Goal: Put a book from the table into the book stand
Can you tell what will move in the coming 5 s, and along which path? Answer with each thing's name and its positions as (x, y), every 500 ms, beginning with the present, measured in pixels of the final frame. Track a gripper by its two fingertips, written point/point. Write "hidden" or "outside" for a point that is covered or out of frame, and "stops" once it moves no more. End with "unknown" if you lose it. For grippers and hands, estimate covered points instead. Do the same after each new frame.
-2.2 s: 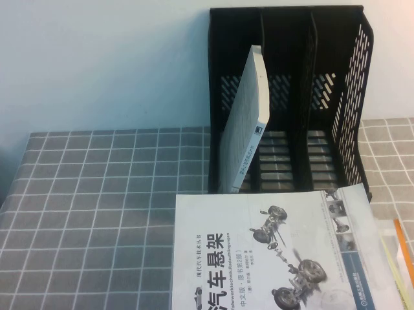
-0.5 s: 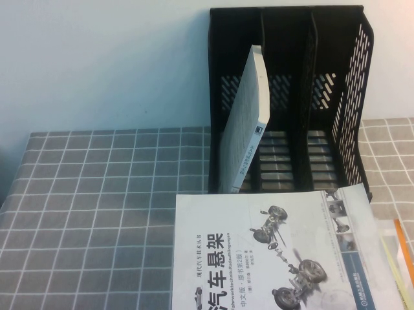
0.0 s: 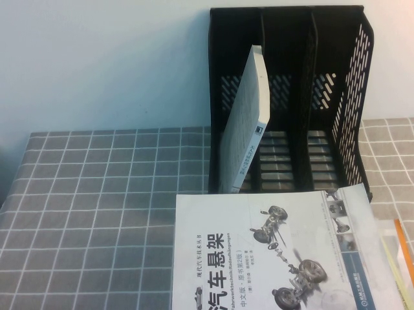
white car suspension book: (277, 262) (277, 262) (277, 262) (277, 262) (277, 262) (277, 262) (277, 262) (274, 260) (260, 255) (256, 253) (256, 253)
left gripper: outside outside outside outside outside outside (84, 276)/(79, 284) (114, 266)/(108, 274) (134, 255)/(129, 262) (146, 245)/(137, 260) (148, 242)/(133, 268)
right gripper: outside outside outside outside outside outside outside (385, 278)/(387, 288) (371, 265)/(373, 275) (349, 264)/(351, 273) (333, 261)/(335, 271)

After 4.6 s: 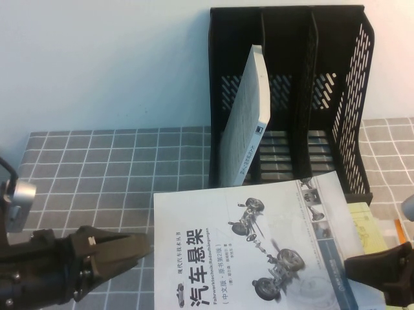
white car suspension book: (256, 253) (256, 253) (248, 254) (240, 254) (233, 255) (225, 251) (223, 244) (218, 227) (199, 197) (185, 174) (186, 162)
left gripper: (149, 243)/(138, 260) (148, 242)/(132, 269) (152, 243)/(135, 271) (155, 244)/(139, 272) (158, 245)/(142, 274) (170, 242)/(158, 254) (176, 234)/(166, 243) (172, 207)/(162, 216) (161, 159)/(152, 167) (154, 120)/(146, 127) (163, 118)/(155, 124)
right gripper: (344, 264)/(346, 274) (331, 260)/(332, 270) (333, 253)/(335, 263) (335, 246)/(338, 256) (337, 239)/(340, 249) (329, 244)/(332, 254) (334, 243)/(337, 253) (343, 235)/(346, 245) (345, 238)/(348, 248) stops

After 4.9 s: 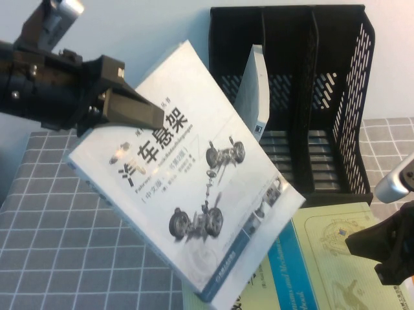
white car suspension book: (186, 174) (183, 111) (180, 48) (185, 27) (204, 70) (223, 108) (238, 111) (246, 112) stops
pale book with light blue spine: (245, 121) (247, 121) (250, 120) (252, 120) (254, 120) stops
left gripper: (163, 118)/(155, 124) outside outside outside (193, 3)/(179, 8) (229, 70)/(214, 72) (239, 30)/(209, 35) (176, 53)/(155, 85) (66, 119)/(68, 196) (73, 139)/(76, 214) (73, 139)/(76, 214)
right gripper: (346, 240)/(350, 251) (344, 238)/(348, 248) (342, 236)/(345, 246) (341, 231)/(344, 242) (342, 224)/(345, 234) (341, 223)/(343, 233) (349, 235)/(352, 245) outside outside outside outside

